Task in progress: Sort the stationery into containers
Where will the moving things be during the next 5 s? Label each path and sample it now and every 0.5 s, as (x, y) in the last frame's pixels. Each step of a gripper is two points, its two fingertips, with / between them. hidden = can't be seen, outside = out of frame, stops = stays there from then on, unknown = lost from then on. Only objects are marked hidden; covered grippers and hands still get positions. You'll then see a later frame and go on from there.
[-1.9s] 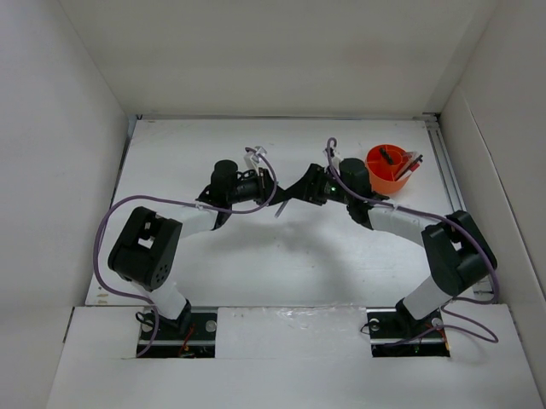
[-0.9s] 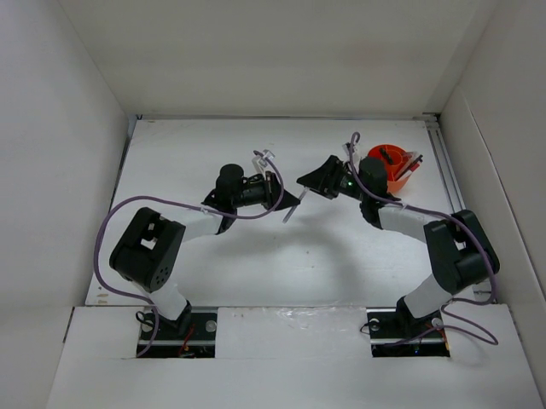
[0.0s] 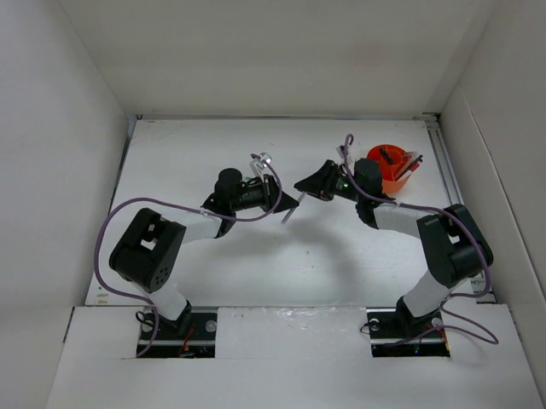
pale purple pen: (294, 206) (293, 204) (296, 202) (331, 181) (387, 163) (409, 155) hidden hidden hidden hidden hidden
left gripper: (299, 203)/(298, 206) (297, 199)/(295, 202) (299, 199)/(298, 202) (276, 188)/(289, 203) (266, 193)/(283, 206) (264, 194)/(282, 207) (264, 194)/(282, 207) (264, 194)/(282, 207) (264, 194)/(282, 207) (255, 193)/(275, 204) (243, 191)/(266, 200)
right gripper: (294, 184)/(298, 189) (286, 188)/(289, 193) (289, 187)/(292, 192) (329, 166)/(332, 171) (393, 153)/(394, 160) (411, 152)/(412, 157) (409, 154)/(410, 160) (406, 156)/(407, 163) (403, 155)/(405, 167) (379, 158)/(378, 174) (349, 162)/(345, 183)

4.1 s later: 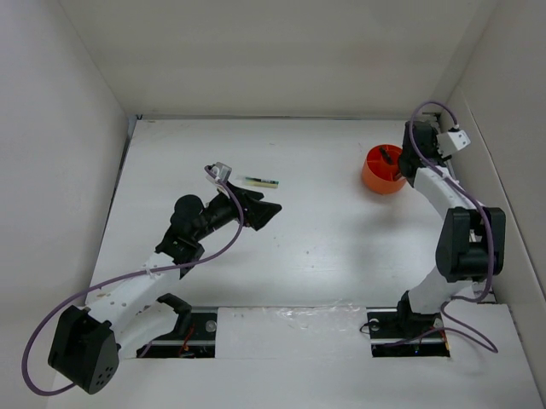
left gripper: (264, 194)/(282, 207) (252, 193)/(273, 203) (240, 191)/(264, 199) (227, 189)/(255, 195) (215, 188)/(246, 191) (213, 188)/(244, 191) (212, 188)/(244, 191) (211, 189)/(243, 191) stops
right gripper: (403, 154)/(404, 168) (372, 159)/(371, 176) (342, 163)/(337, 185) (311, 168)/(304, 193) (281, 173)/(271, 201) (276, 173)/(268, 200) (274, 174)/(268, 197) (271, 174)/(268, 194) (269, 175)/(268, 192) (267, 175)/(268, 189) (265, 175)/(268, 187)

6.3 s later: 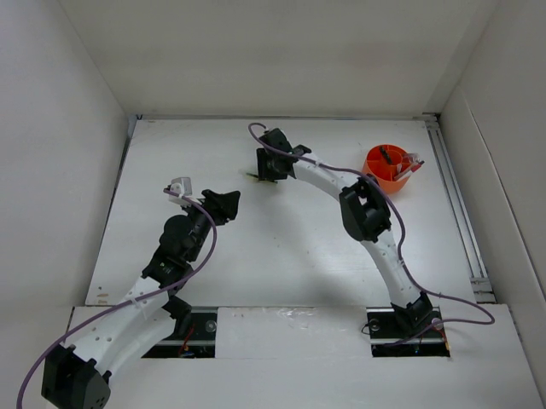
dark green pen: (260, 178) (265, 186) (270, 194) (269, 196) (267, 196) stops
pale yellow highlighter: (260, 181) (264, 190) (267, 198) (267, 201) (265, 202) (261, 204) stops
right gripper: (258, 176)/(269, 180) (261, 190)/(272, 192) (263, 203)/(274, 204) (266, 196)/(276, 197) (268, 186)/(278, 187) (271, 186)/(279, 187) (276, 187)/(284, 188) (281, 185)/(288, 188) (284, 181)/(291, 185) (274, 183)/(282, 186) (264, 185)/(272, 187)

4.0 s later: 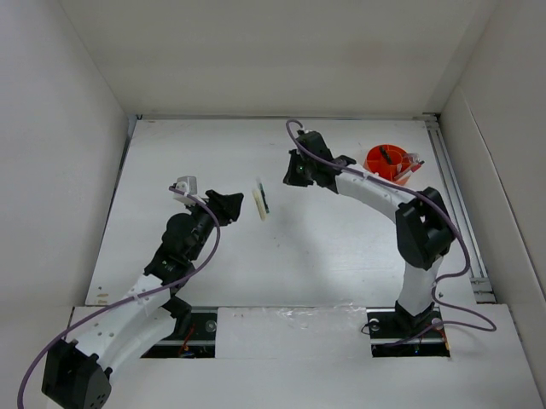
dark green pen: (264, 196) (264, 196) (264, 196) (264, 196) (261, 197) (261, 197) (266, 194) (293, 184) (373, 165) (413, 156) hidden
right gripper: (284, 181)/(291, 185) (273, 183)/(281, 186) (263, 185)/(271, 187) (260, 187)/(266, 187) (258, 187)/(265, 187) (253, 183)/(262, 183) (261, 186)/(267, 186) (290, 175)/(295, 176) (374, 159)/(377, 163) (416, 154)/(417, 159) (396, 157)/(399, 164)

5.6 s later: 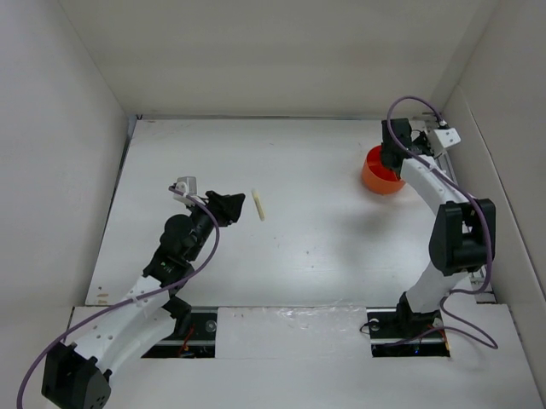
pale yellow highlighter: (258, 204) (258, 204) (258, 204) (258, 204) (258, 204) (258, 204) (258, 204) hidden hidden hidden (282, 210)
left gripper: (208, 192)/(245, 195) (208, 192)/(245, 195) (208, 193)/(246, 195) (208, 193)/(245, 195) (208, 192)/(244, 195) (219, 187)/(244, 200) (243, 187)/(258, 211) (259, 197)/(271, 211) (254, 205)/(263, 207) (259, 210)/(264, 212) (282, 210)/(283, 214)
right gripper: (388, 158)/(394, 164) (383, 154)/(389, 161) (376, 152)/(384, 159) (359, 156)/(369, 165) (317, 173)/(324, 181) (277, 191)/(284, 197) (292, 196)/(295, 203) (296, 196)/(301, 203) (301, 190)/(308, 197) (292, 190)/(307, 197) (284, 193)/(299, 201)

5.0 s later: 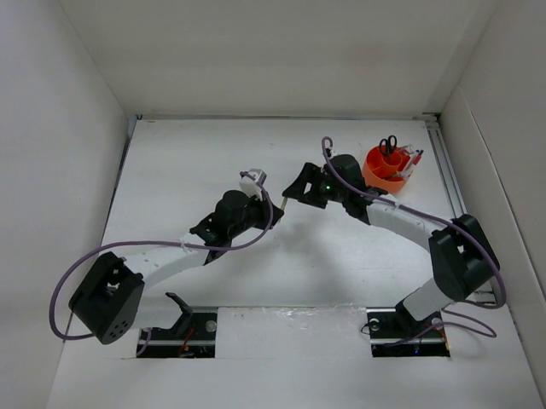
pale yellow highlighter: (282, 210) (287, 212) (306, 202) (361, 174) (401, 165) (404, 175) (402, 176) (393, 173) hidden (393, 172) (393, 172)
left gripper: (282, 210)/(283, 214) (287, 216)/(287, 220) (282, 212)/(289, 219) (259, 196)/(285, 213) (250, 200)/(278, 214) (247, 200)/(275, 213) (247, 199)/(274, 212) (247, 200)/(274, 213) (240, 202)/(269, 211) (234, 204)/(263, 211) (233, 209)/(259, 214)
right gripper: (283, 193)/(299, 201) (285, 197)/(290, 201) (304, 188)/(308, 193) (364, 163)/(368, 168) (405, 161)/(407, 167) (404, 172)/(405, 178) (395, 172)/(398, 180) (398, 160)/(400, 175) (363, 168)/(369, 183) (315, 198)/(324, 211) (311, 205)/(321, 217)

